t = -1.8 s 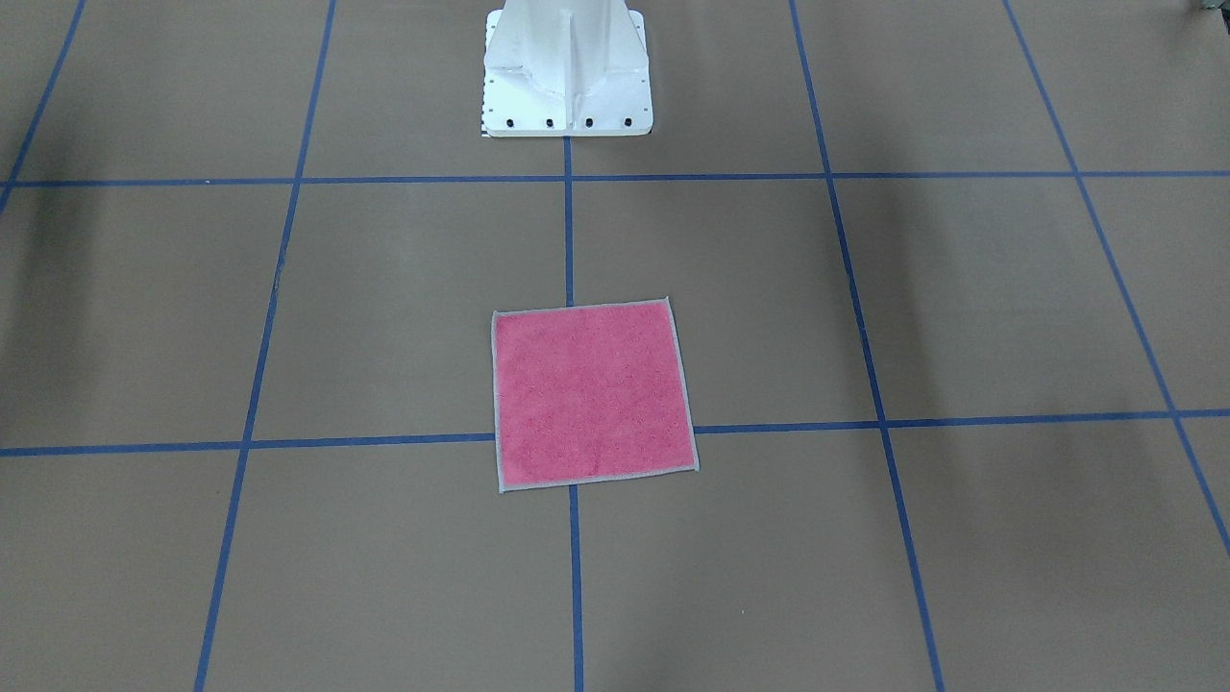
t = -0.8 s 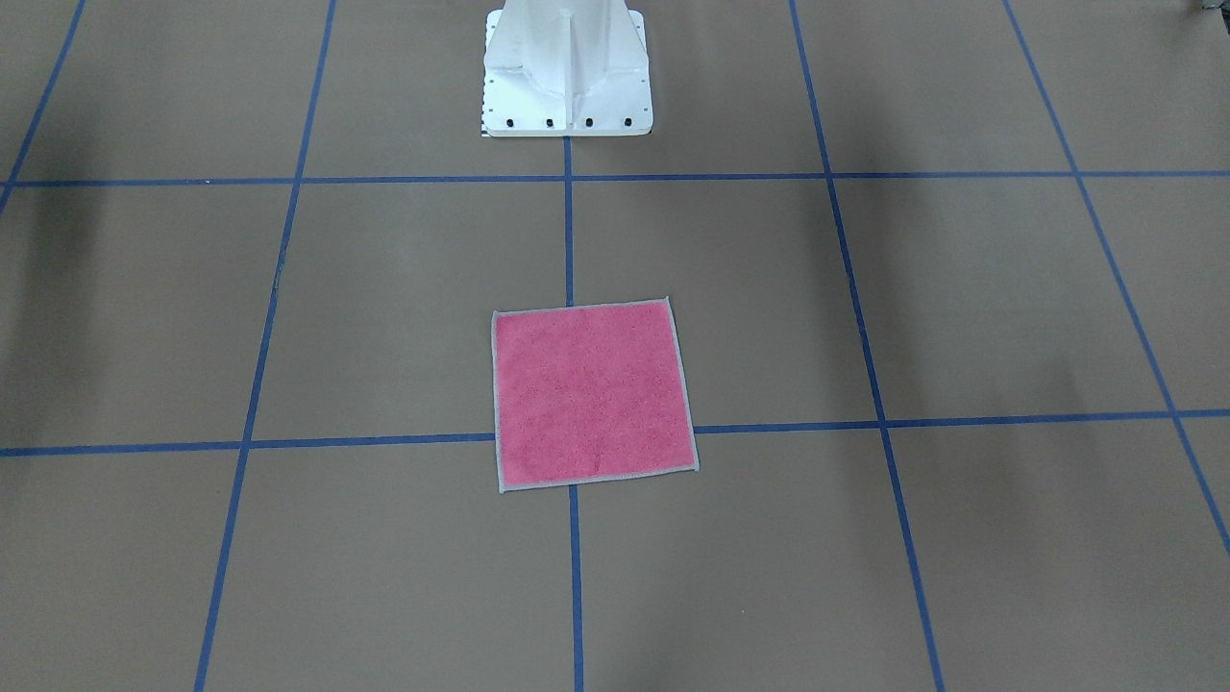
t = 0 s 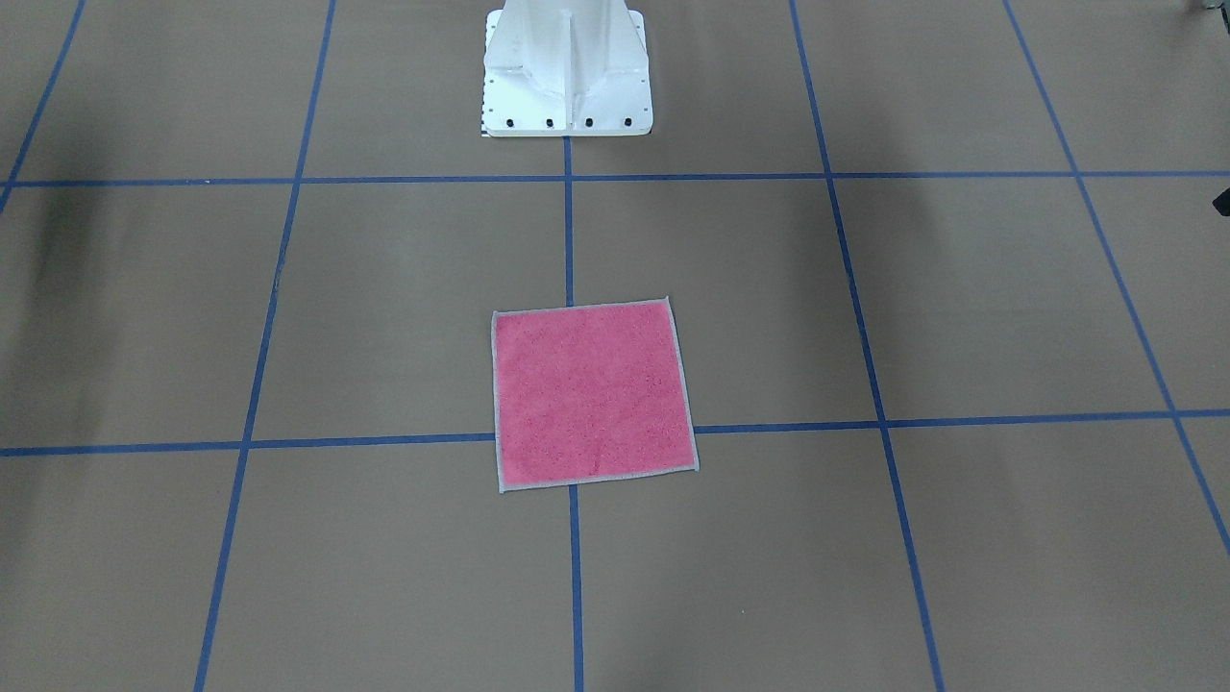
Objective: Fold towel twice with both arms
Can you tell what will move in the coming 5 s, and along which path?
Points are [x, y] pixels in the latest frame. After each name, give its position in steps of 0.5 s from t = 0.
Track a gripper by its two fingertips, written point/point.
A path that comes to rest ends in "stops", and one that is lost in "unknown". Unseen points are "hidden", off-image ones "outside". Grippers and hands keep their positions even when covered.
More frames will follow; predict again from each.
robot's left gripper: outside/[1219, 211] outside outside/[1220, 235] [1063, 299]/[999, 278] [868, 299]/[811, 301] [784, 285]/[733, 300] [749, 277]/[701, 295] stops
robot's right gripper: outside [6, 292]/outside [27, 302]/outside [147, 335]/[83, 345] [360, 348]/[298, 347] [475, 326]/[418, 317] [504, 320]/[457, 305] [510, 322]/[472, 309] [513, 320]/[481, 309] [514, 317]/[485, 307] [513, 316]/[491, 307]

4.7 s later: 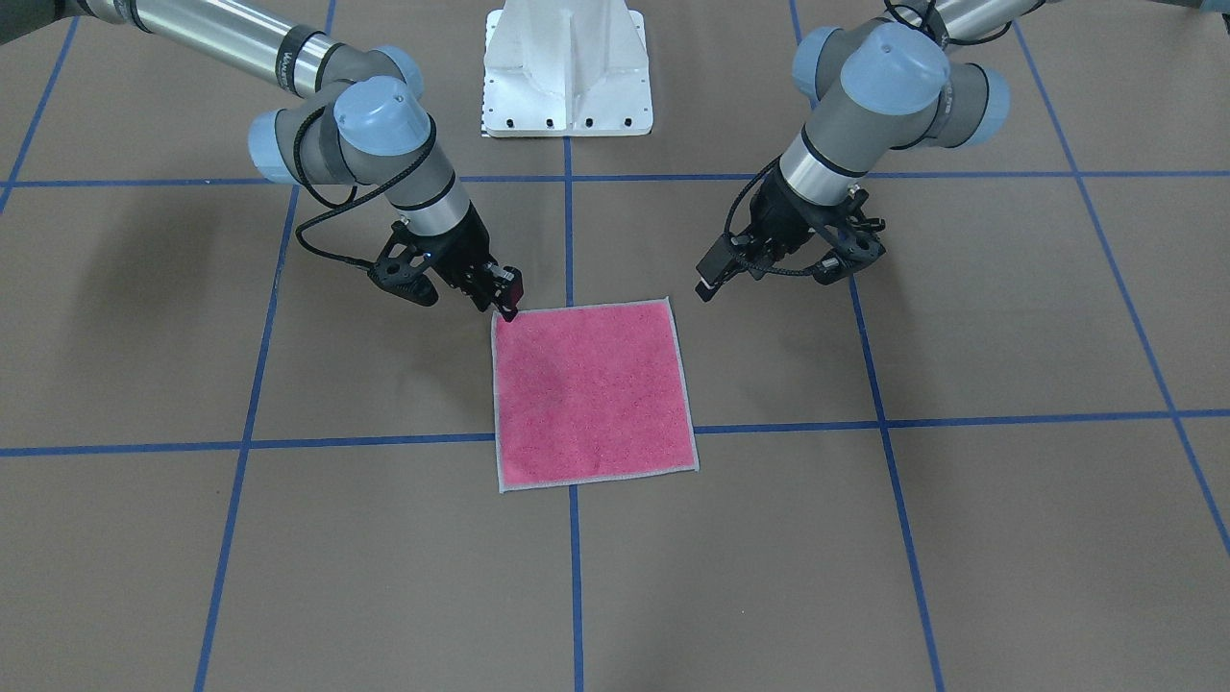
pink and grey towel: [592, 392] [592, 392] [592, 392] [592, 392] [588, 388] [582, 382] [576, 375] [569, 367] stops
robot's left gripper: [751, 277]/[703, 296] [752, 278]/[704, 296] [752, 278]/[704, 297] [753, 278]/[705, 297] [753, 278]/[705, 296] [733, 280]/[686, 298] [694, 267]/[650, 282] [682, 264]/[632, 280] [673, 272]/[639, 285] [665, 275]/[641, 284] [661, 276]/[639, 284]
robot's right gripper: [513, 317]/[489, 307] [509, 315]/[493, 309] [505, 316]/[491, 311] [503, 316]/[493, 312] [498, 310]/[497, 310] [489, 289]/[488, 289] [482, 280]/[482, 279] stops

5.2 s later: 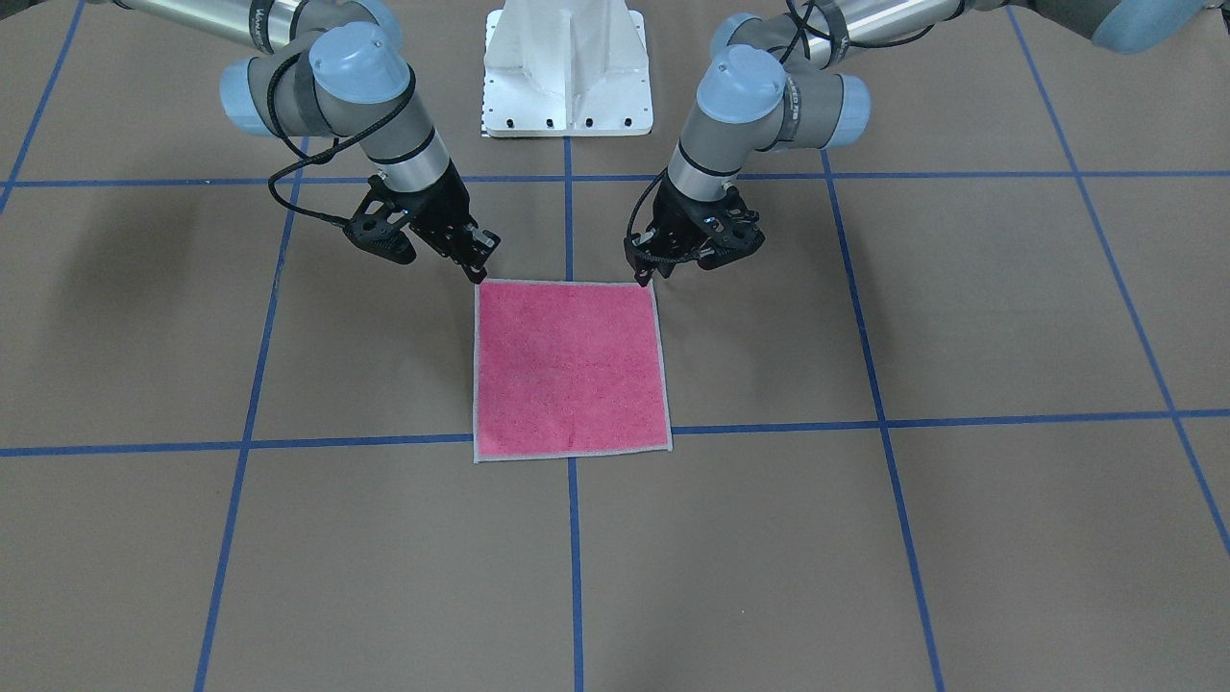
pink and grey towel: [569, 367] [569, 367] [569, 367] [566, 363] [561, 354] [556, 345] [553, 333] [553, 315] [553, 297] [554, 300] [555, 317]
robot's left gripper: [660, 276]/[639, 283] [657, 276]/[640, 282] [654, 278]/[640, 282] [652, 279]/[642, 283] [647, 280]/[646, 281] [642, 274]/[642, 274] [623, 236]/[623, 236] [627, 206]/[627, 206] [626, 204]/[626, 205] [636, 248]/[635, 249] [639, 293]/[639, 293]
robot's right gripper: [481, 279]/[481, 279] [481, 279]/[481, 279] [481, 278]/[481, 278] [481, 278]/[481, 278] [481, 279]/[481, 279] [480, 268]/[480, 268] [474, 235]/[474, 235] [472, 210]/[472, 210] [479, 202]/[479, 202] [481, 248]/[480, 248] [472, 283]/[472, 283]

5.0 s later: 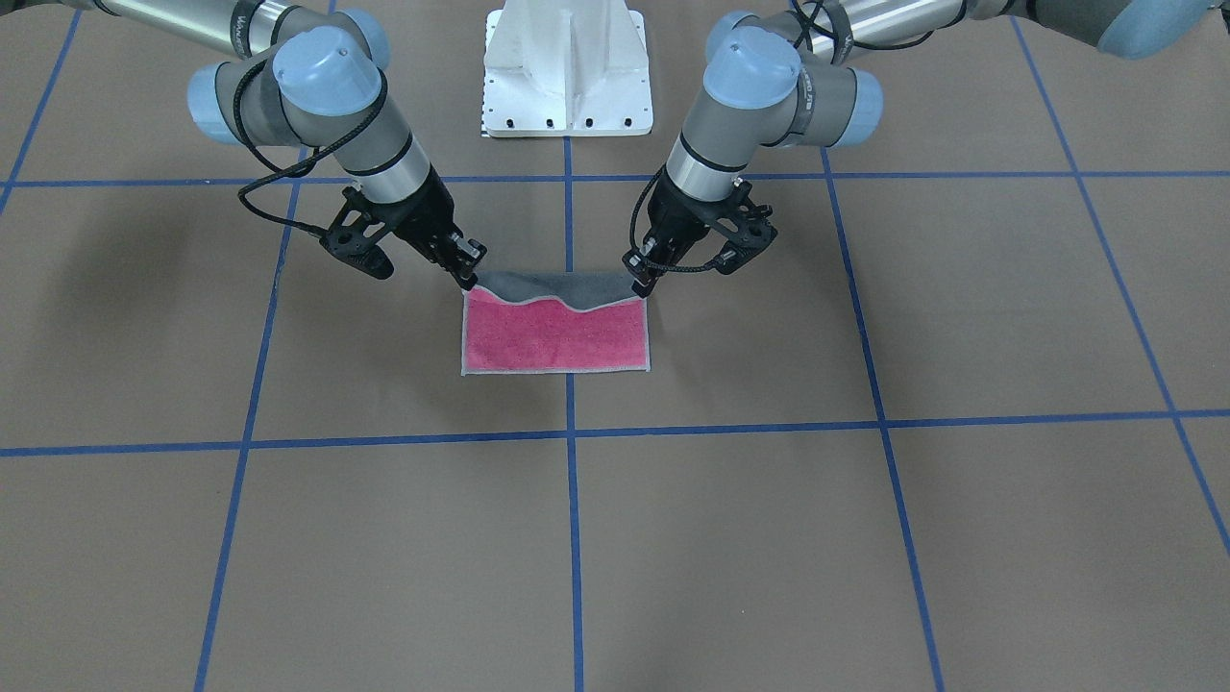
robot's left gripper: [639, 294]/[639, 294] [641, 320]/[640, 321] [644, 330]/[644, 330] [645, 336]/[645, 337] [643, 341]/[642, 342] [644, 342]/[643, 343] [645, 343]/[644, 344] [650, 339]/[637, 349] [649, 339]/[631, 352] [649, 334]/[627, 350] [658, 331]/[626, 354]
robot's right gripper: [472, 284]/[472, 284] [471, 306]/[471, 305] [469, 317]/[469, 317] [469, 326]/[469, 326] [472, 333]/[471, 333] [470, 335]/[470, 335] [469, 337]/[468, 337] [475, 343]/[460, 334] [480, 343]/[460, 330] [485, 331]/[468, 311] [500, 311]/[479, 284]

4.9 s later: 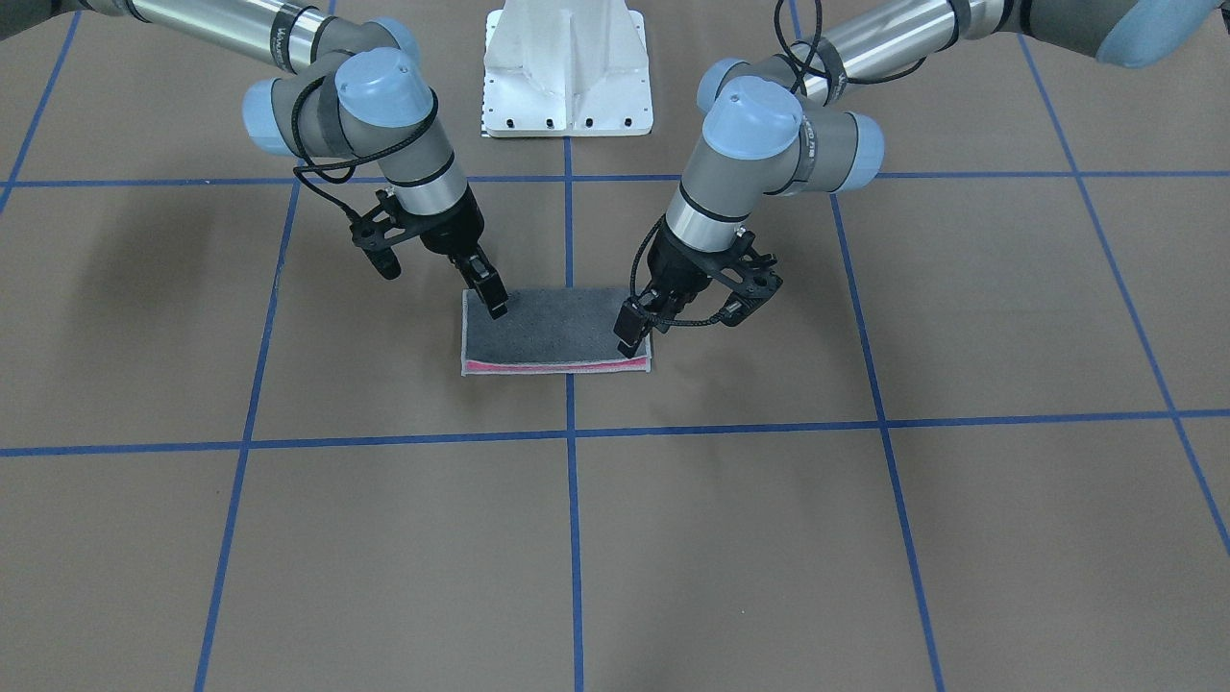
pink and grey towel: [555, 331] [555, 331] [555, 331] [555, 331] [552, 324] [547, 315] [543, 305] [538, 271] [534, 240] stops
robot's left gripper: [657, 331]/[625, 353] [658, 331]/[626, 354] [659, 331]/[626, 354] [658, 331]/[625, 354] [657, 331]/[625, 354] [657, 331]/[625, 354] [652, 326]/[619, 348] [646, 320]/[613, 342] [639, 307]/[605, 328] [618, 274]/[586, 291] [621, 261]/[597, 275]
robot's right gripper: [500, 314]/[478, 286] [494, 309]/[475, 284] [489, 310]/[470, 285] [483, 309]/[465, 284] [476, 302]/[467, 289] [473, 293]/[472, 292] [472, 257]/[472, 256] [497, 173]/[496, 172] [509, 174]/[491, 155] [480, 245]/[443, 208] [464, 291]/[427, 253]

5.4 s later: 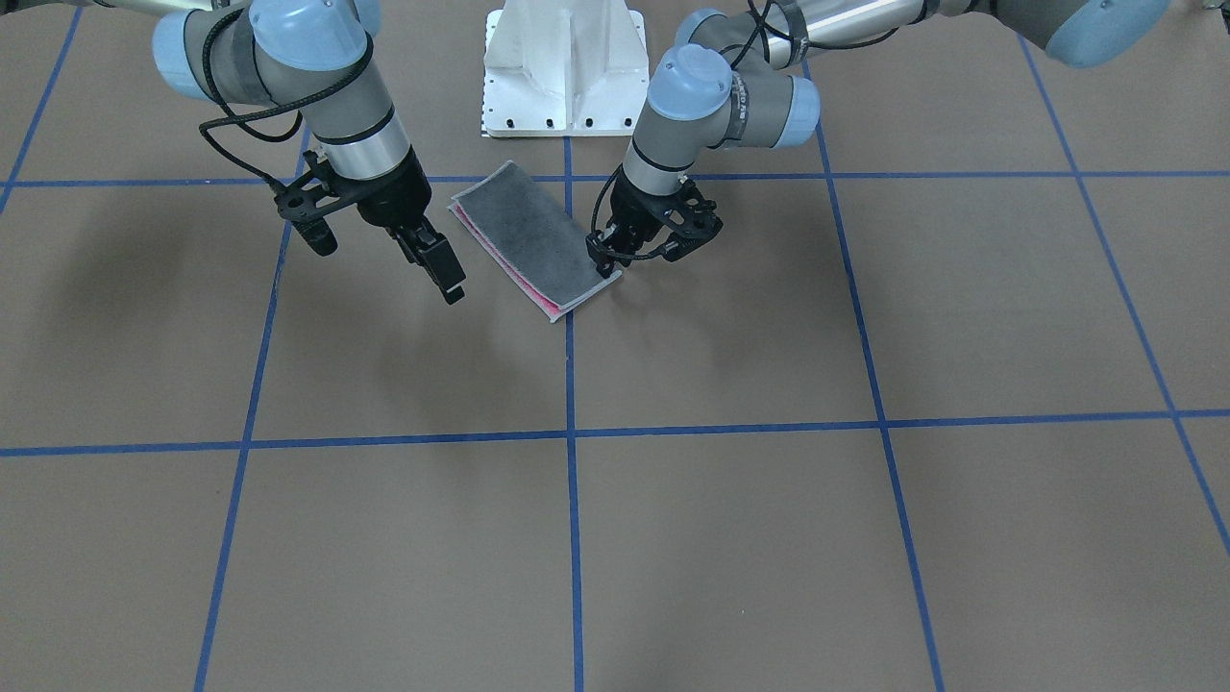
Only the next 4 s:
pink and grey towel: [534, 240] [542, 256] [551, 272] [559, 287] [566, 322] stops
robot's left gripper: [621, 264]/[601, 275] [606, 267]/[606, 267] [605, 272]/[605, 272] [602, 317]/[601, 317] [583, 376]/[582, 377] [615, 383]/[569, 396] [637, 311]/[593, 330] [639, 259]/[600, 275] [603, 241]/[579, 250]
robot's right gripper: [456, 299]/[420, 261] [452, 302]/[417, 264] [447, 309]/[412, 269] [439, 315]/[405, 276] [437, 320]/[402, 281] [442, 322]/[406, 283] [413, 343]/[370, 307] [376, 349]/[330, 313] [362, 352]/[315, 316]

